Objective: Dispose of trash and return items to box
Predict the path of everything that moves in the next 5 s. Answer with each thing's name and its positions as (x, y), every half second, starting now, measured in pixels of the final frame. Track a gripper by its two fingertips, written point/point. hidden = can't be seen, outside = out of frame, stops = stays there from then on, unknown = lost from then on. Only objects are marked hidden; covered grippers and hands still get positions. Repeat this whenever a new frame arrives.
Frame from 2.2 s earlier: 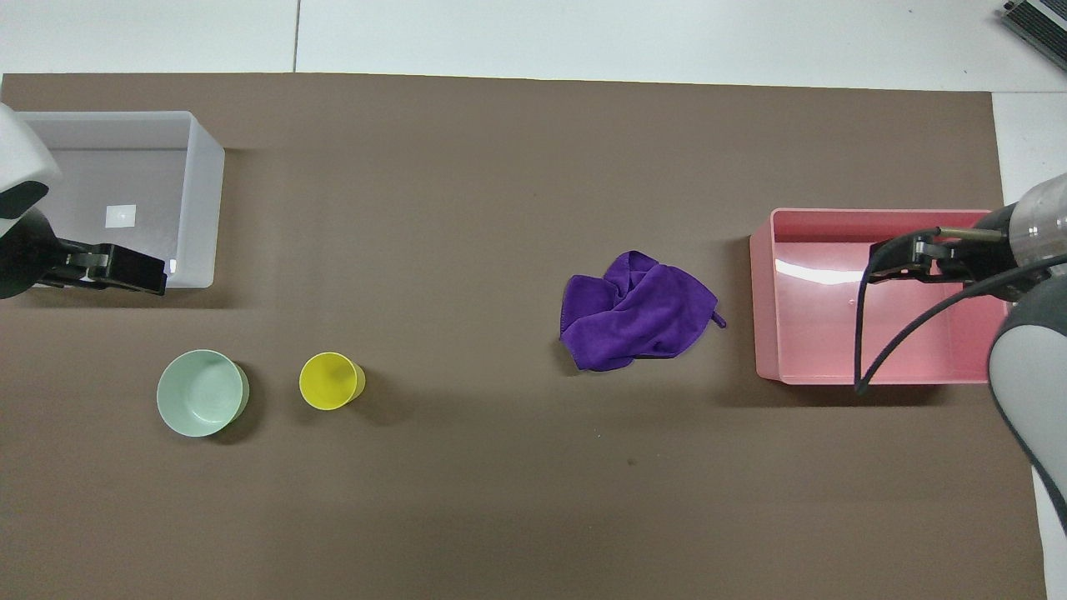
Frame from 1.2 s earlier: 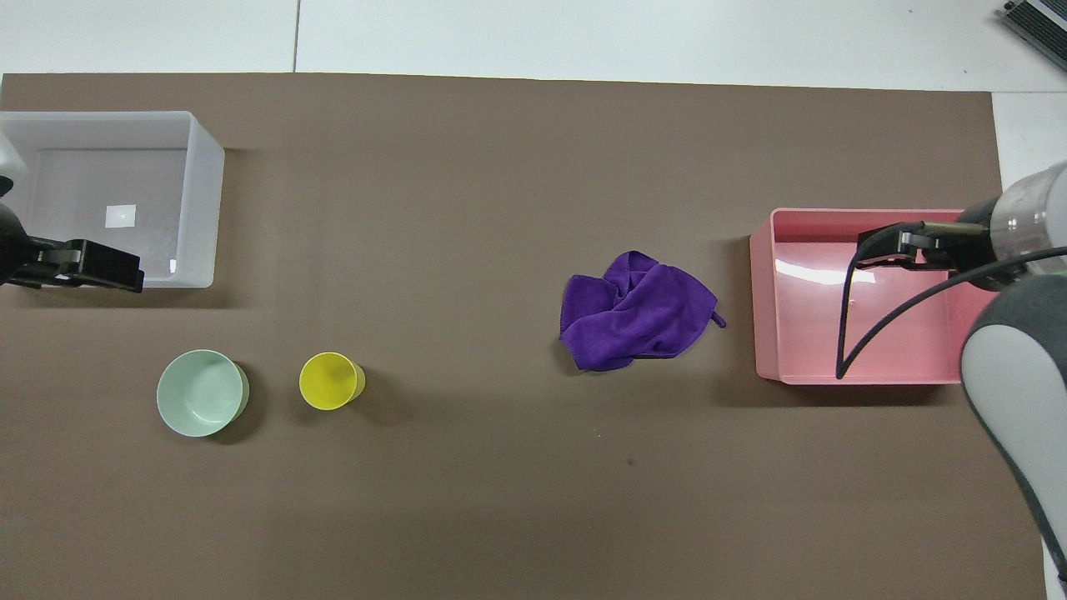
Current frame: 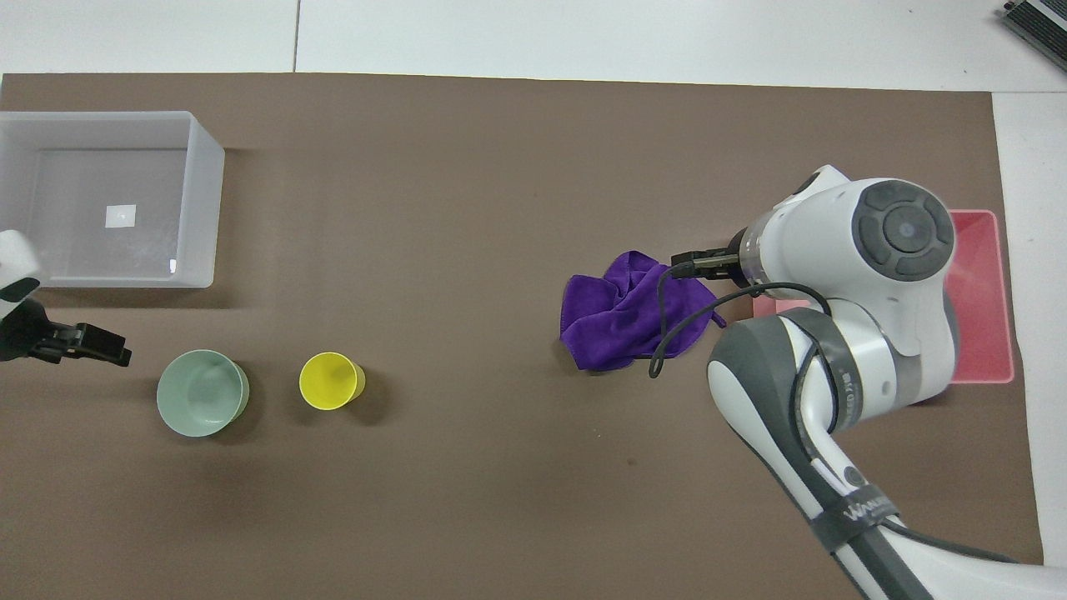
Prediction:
pale green bowl: (203, 393) (203, 393) (203, 393) (165, 371) (111, 339) (63, 227) (103, 211) (129, 213) stops
purple cloth: (637, 313) (637, 313) (637, 313) (663, 304) (701, 292) (805, 292) (851, 303) (844, 322) stops
robot's left gripper: (124, 358)/(60, 355) (162, 400)/(102, 395) (185, 418)/(141, 414) (173, 410)/(171, 410) (79, 342)/(77, 341) (14, 218)/(12, 219) (77, 224)/(75, 224) (82, 199)/(34, 201) (152, 214)/(81, 217) (275, 354)/(209, 351) (331, 385)/(292, 383)
robot's right gripper: (751, 268)/(685, 271) (692, 291)/(632, 288) (651, 308)/(596, 304) (640, 308)/(629, 307) (717, 293)/(714, 293) (840, 290)/(837, 288) (913, 306)/(910, 305) (943, 319)/(896, 300) (1015, 325)/(927, 299) (1022, 303)/(922, 284) (1002, 299)/(904, 283)

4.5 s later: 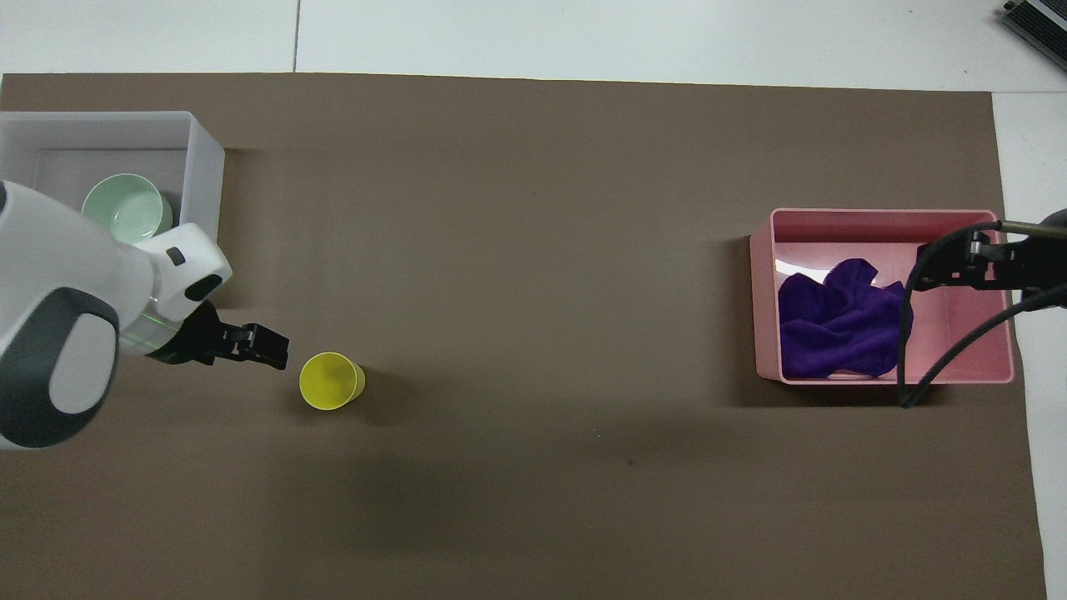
yellow cup: (332, 382) (332, 382) (322, 346) (207, 255) (104, 181) (74, 160) (53, 161) (91, 184) (117, 198) stops
robot's left gripper: (279, 359)/(214, 355) (332, 385)/(296, 383) (317, 355)/(315, 355) (176, 259)/(174, 260) (72, 188)/(70, 189) (64, 174)/(62, 175) (34, 173)/(32, 174) (81, 197)/(80, 198) (117, 199)/(84, 209) (55, 150)/outside (70, 191)/outside
robot's right gripper: (1020, 302)/(920, 284) (1000, 300)/(903, 284) (997, 304)/(900, 288) (993, 303)/(898, 292) (1001, 299)/(907, 298) stops

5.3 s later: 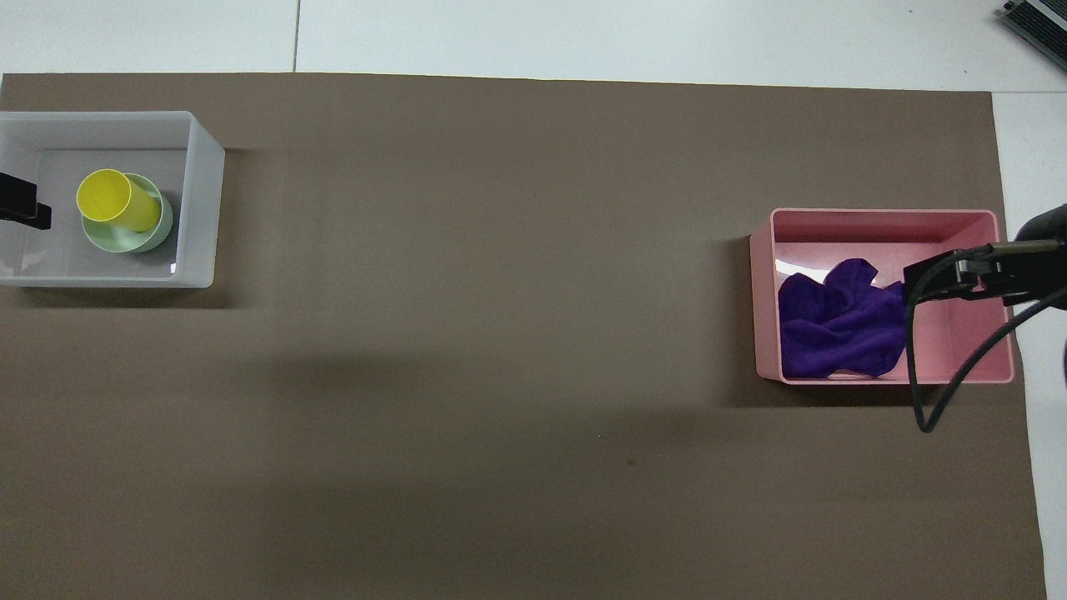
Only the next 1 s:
robot's left gripper: (40, 217)/outside (107, 235)/(8, 231) (114, 284)/(13, 278)

